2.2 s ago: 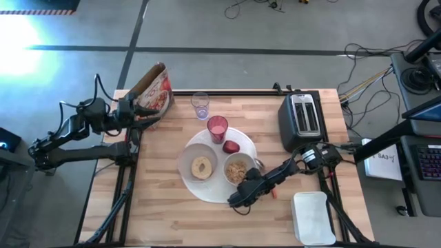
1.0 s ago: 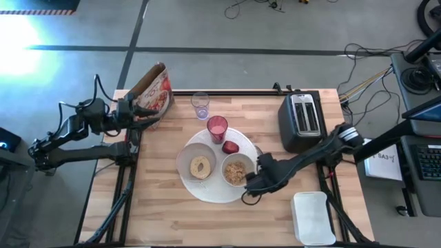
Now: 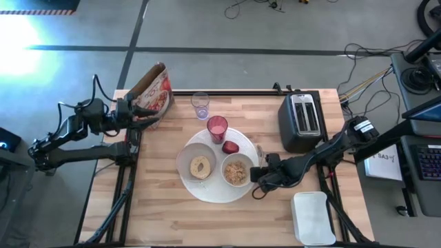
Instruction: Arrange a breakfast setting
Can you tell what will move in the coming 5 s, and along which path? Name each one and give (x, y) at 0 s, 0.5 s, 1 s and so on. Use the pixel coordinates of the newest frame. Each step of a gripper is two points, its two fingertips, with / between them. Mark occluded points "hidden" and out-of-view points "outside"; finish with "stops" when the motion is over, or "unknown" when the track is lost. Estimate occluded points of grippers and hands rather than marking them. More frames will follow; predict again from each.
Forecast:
robot's right gripper: (260, 175)/(260, 175) (256, 175)/(256, 175) (253, 173)/(254, 173) (254, 175)/(254, 175) (253, 177)/(255, 177) (256, 174)/(259, 174) (256, 156)/(257, 155) (232, 139)/(232, 138) (232, 159)/(232, 156) (233, 160)/(232, 158) (239, 158)/(239, 156)

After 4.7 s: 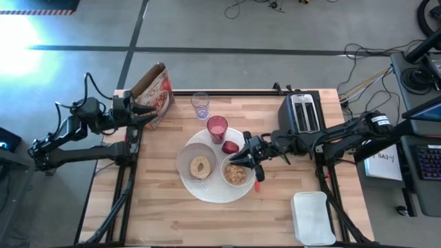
robot's right gripper: (233, 161)/(232, 158) (241, 157)/(240, 154) (250, 150)/(249, 147) (266, 146)/(265, 144) (280, 150)/(279, 147) (291, 150)/(289, 148) (291, 147)/(290, 145) (284, 153)/(283, 151) stops

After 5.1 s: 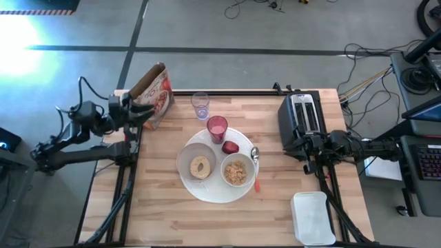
robot's left gripper: (156, 107)/(157, 111) (165, 118)/(165, 122) (167, 121)/(167, 125) (171, 125)/(172, 129) stops

